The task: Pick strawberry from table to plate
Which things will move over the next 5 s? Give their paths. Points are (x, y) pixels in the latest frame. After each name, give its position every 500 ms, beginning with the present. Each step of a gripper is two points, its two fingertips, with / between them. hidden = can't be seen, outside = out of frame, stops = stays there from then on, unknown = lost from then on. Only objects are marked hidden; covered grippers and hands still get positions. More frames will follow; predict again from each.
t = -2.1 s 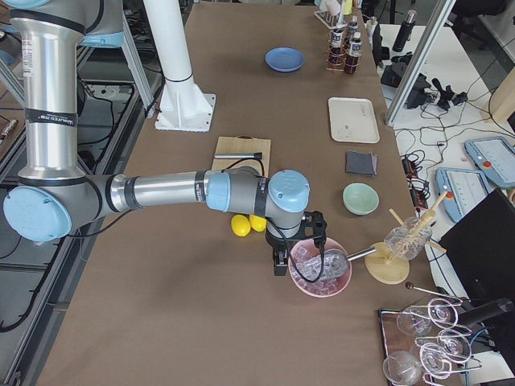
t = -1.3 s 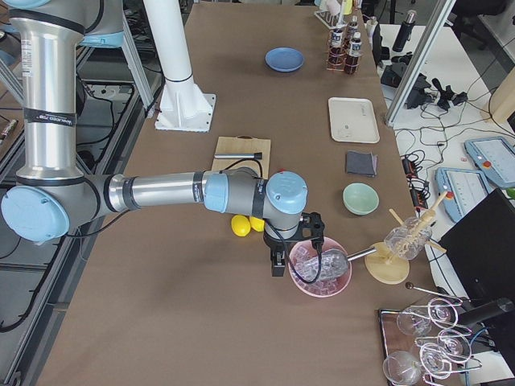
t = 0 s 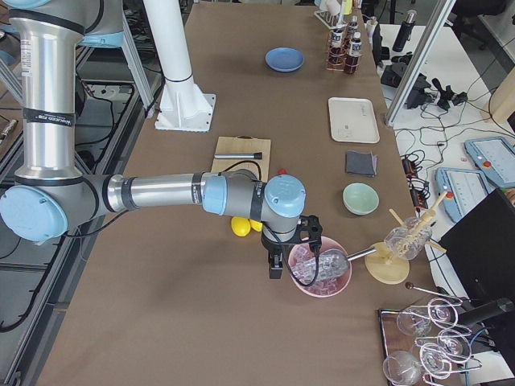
blue plate: (285, 59) (285, 59) (285, 59) (285, 59) (285, 59) (285, 59) (285, 59) (285, 59) (283, 67) (280, 79) (276, 91)
robot's left gripper: outside outside outside/(281, 1) (285, 8)/(284, 15) (284, 28)/(284, 34) (286, 41)/(286, 47) (285, 46)/(285, 52) (285, 50)/(285, 52) (286, 52)/(286, 52) (286, 52)/(286, 52) (280, 71)/(280, 71)
robot's right gripper: (272, 243)/(273, 272) (271, 243)/(272, 272) (272, 241)/(273, 270) (273, 235)/(275, 264) (273, 233)/(275, 262) (273, 233)/(275, 261) (273, 233)/(275, 261) (273, 232)/(275, 261) (273, 232)/(276, 261) (273, 232)/(275, 261) (277, 226)/(281, 254)

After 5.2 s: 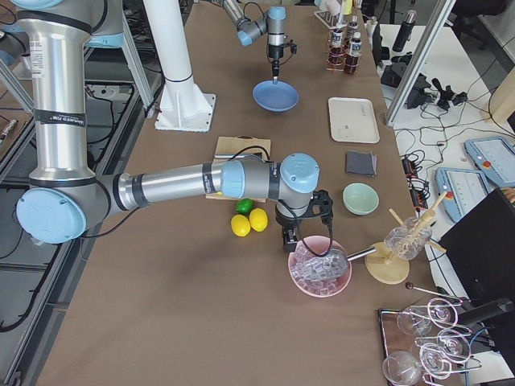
blue plate: (275, 96) (274, 105) (272, 114) stops
robot's left gripper: (275, 83)/(275, 83) (271, 99)/(271, 100) (272, 101)/(272, 102) (277, 88)/(278, 93) (284, 73)/(284, 80) (288, 63)/(288, 70) (288, 62)/(288, 69) (288, 60)/(288, 67) (286, 57)/(286, 64) (287, 43)/(286, 50) (290, 33)/(288, 40)
robot's right gripper: (282, 220)/(286, 247) (290, 204)/(295, 230) (293, 189)/(297, 214) (297, 164)/(298, 186) (290, 152)/(291, 170) (287, 162)/(288, 179) (284, 167)/(285, 181) (283, 169)/(284, 177) (284, 149)/(285, 155) (277, 119)/(277, 124) (270, 110)/(269, 115)

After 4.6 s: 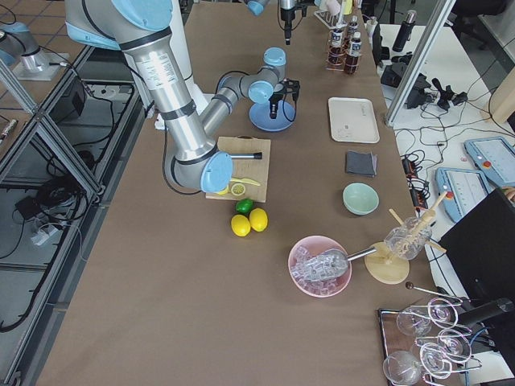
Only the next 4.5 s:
robot's left gripper: (288, 39)/(287, 46) (290, 32)/(288, 39) (290, 32)/(288, 39) (290, 32)/(288, 39) (291, 28)/(289, 35) (292, 20)/(290, 27) (292, 15)/(290, 23) (292, 2)/(289, 9) outside/(285, 4) outside/(285, 4)
robot's right gripper: (274, 114)/(274, 119) (269, 111)/(269, 116) (269, 113)/(268, 117) (273, 106)/(271, 116) (286, 118)/(284, 135) (290, 175)/(292, 196) (284, 228)/(290, 254) (283, 244)/(288, 272) stops

